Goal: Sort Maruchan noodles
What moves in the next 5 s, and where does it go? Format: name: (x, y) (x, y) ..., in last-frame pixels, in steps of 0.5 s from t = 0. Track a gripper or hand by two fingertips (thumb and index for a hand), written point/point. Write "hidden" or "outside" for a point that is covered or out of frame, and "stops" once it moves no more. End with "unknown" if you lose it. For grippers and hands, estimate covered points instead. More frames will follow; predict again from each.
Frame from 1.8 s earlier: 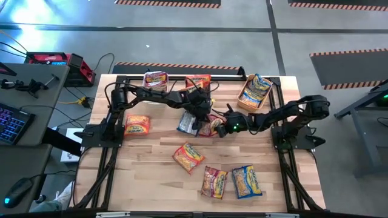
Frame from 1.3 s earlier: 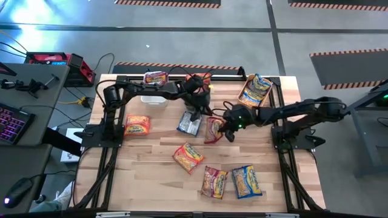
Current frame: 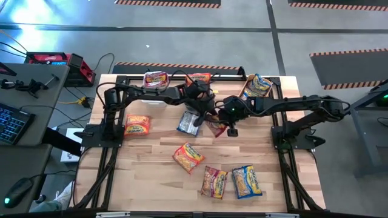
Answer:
maroon ramen packet: (216, 125) (212, 111) (202, 101) (192, 94) (188, 89) (189, 87) stops
robot's left gripper: (219, 118)/(217, 122) (215, 108)/(215, 108) (202, 96)/(202, 96) (186, 85)/(186, 85) (185, 81)/(185, 81) stops
robot's right gripper: (218, 122)/(218, 122) (221, 115)/(222, 108) (217, 101)/(219, 94) (200, 99)/(201, 92) (195, 96)/(196, 89) (196, 89)/(197, 86) (198, 87)/(199, 86) (197, 92)/(198, 85) stops

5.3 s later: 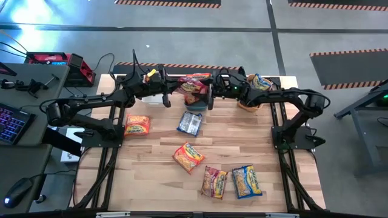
maroon ramen packet: (192, 86) (191, 87) (191, 87) (189, 90) (187, 93) (186, 94) (183, 93) (173, 92) (163, 90) (157, 90) (158, 89)
robot's left gripper: (185, 81)/(185, 81) (185, 81)/(185, 81) (185, 83)/(185, 85) (174, 83)/(176, 91) (183, 84)/(184, 95) (188, 89)/(188, 99) (187, 93)/(187, 95) (178, 93)/(178, 93) (159, 91)/(159, 91) stops
robot's right gripper: (192, 94)/(194, 82) (192, 93)/(193, 85) (193, 90)/(193, 89) (193, 93)/(193, 92) (193, 97)/(193, 96) (192, 96)/(192, 95) (192, 95)/(192, 94) (193, 91)/(194, 85) (201, 82)/(201, 81) (202, 79)/(202, 79) (202, 78)/(202, 78)

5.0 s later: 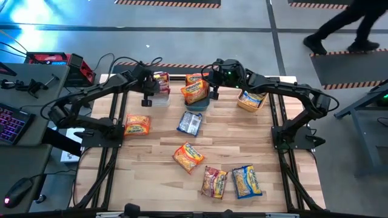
robot's left gripper: (158, 91)/(158, 91) (160, 90)/(160, 90) (159, 88)/(159, 90) (157, 84)/(157, 89) (150, 93)/(151, 97) (151, 97)/(151, 97) (152, 92)/(152, 92) (154, 87)/(154, 87) (160, 99)/(160, 99) (178, 96)/(178, 96) (185, 79)/(187, 83)
robot's right gripper: (202, 78)/(202, 78) (202, 79)/(202, 79) (202, 81)/(202, 81) (202, 81)/(202, 81) (203, 81)/(203, 81) (203, 81)/(203, 81) (203, 82)/(203, 82) (204, 81)/(204, 81) (206, 87)/(206, 87) (209, 89)/(209, 89) (213, 79)/(213, 79)

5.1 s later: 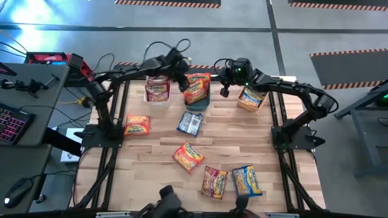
hand on the left: outside outside (162, 213)/(161, 205) (173, 208)/(172, 201) (179, 207)/(177, 201) (175, 211)/(172, 204) outside outside outside (162, 210)/(164, 202) (167, 210)/(167, 202)
hand on the right: outside outside (247, 214)/(250, 208) (246, 213)/(249, 207) (243, 212)/(245, 206) (237, 210)/(240, 203) outside outside outside outside outside
robot's left gripper: (187, 79)/(190, 83) (190, 83)/(193, 88) (192, 87)/(192, 88) (195, 79)/(195, 79) (198, 79)/(198, 79) (199, 79)/(199, 79) (182, 79)/(184, 82) (181, 81)/(184, 86) (185, 85)/(187, 90) (187, 85)/(187, 86) (193, 80)/(193, 80)
robot's right gripper: (214, 78)/(214, 78) (216, 76)/(216, 76) (216, 76)/(216, 76) (216, 77)/(216, 77) (217, 78)/(217, 78) (207, 83)/(208, 79) (208, 82)/(209, 76) (209, 82)/(209, 78) (208, 83)/(209, 78) (209, 83)/(209, 78) (212, 80)/(213, 76)

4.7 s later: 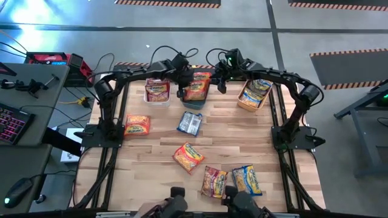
hand on the left: (162, 210)/(164, 202) (169, 210)/(168, 202) (175, 209)/(173, 202) (173, 208)/(171, 202) (170, 208)/(168, 202) outside outside outside outside outside (168, 215)/(168, 209)
robot's left gripper: (190, 85)/(190, 85) (195, 79)/(195, 79) (196, 80)/(196, 80) (196, 79)/(196, 79) (193, 77)/(193, 77) (183, 79)/(185, 82) (184, 81)/(188, 84) (186, 83)/(189, 86) (187, 84)/(187, 84) (191, 83)/(191, 83) (196, 86)/(196, 86)
robot's right gripper: (209, 83)/(209, 78) (211, 82)/(212, 78) (208, 84)/(209, 79) (207, 82)/(207, 80) (207, 80)/(208, 77) (209, 79)/(210, 76) (212, 76)/(212, 76) (212, 75)/(212, 75) (212, 75)/(212, 75) (208, 77)/(208, 77) (200, 88)/(200, 82)

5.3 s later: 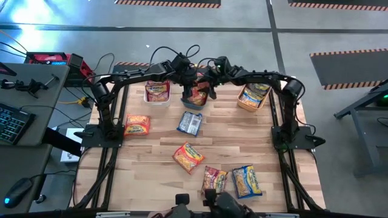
robot's left gripper: (197, 86)/(197, 86) (197, 86)/(197, 86) (182, 81)/(185, 84) (184, 84)/(186, 86) (192, 86)/(192, 86) (196, 86)/(196, 86) (198, 85)/(198, 85) (194, 79)/(195, 80) (188, 77)/(190, 83) (187, 80)/(190, 87) (193, 82)/(195, 88)
robot's right gripper: (197, 91)/(197, 83) (195, 90)/(195, 89) (203, 84)/(203, 84) (202, 83)/(202, 83) (201, 85)/(201, 84) (195, 88)/(194, 81) (193, 91)/(192, 86) (193, 87)/(193, 87) (191, 84)/(191, 84) stops

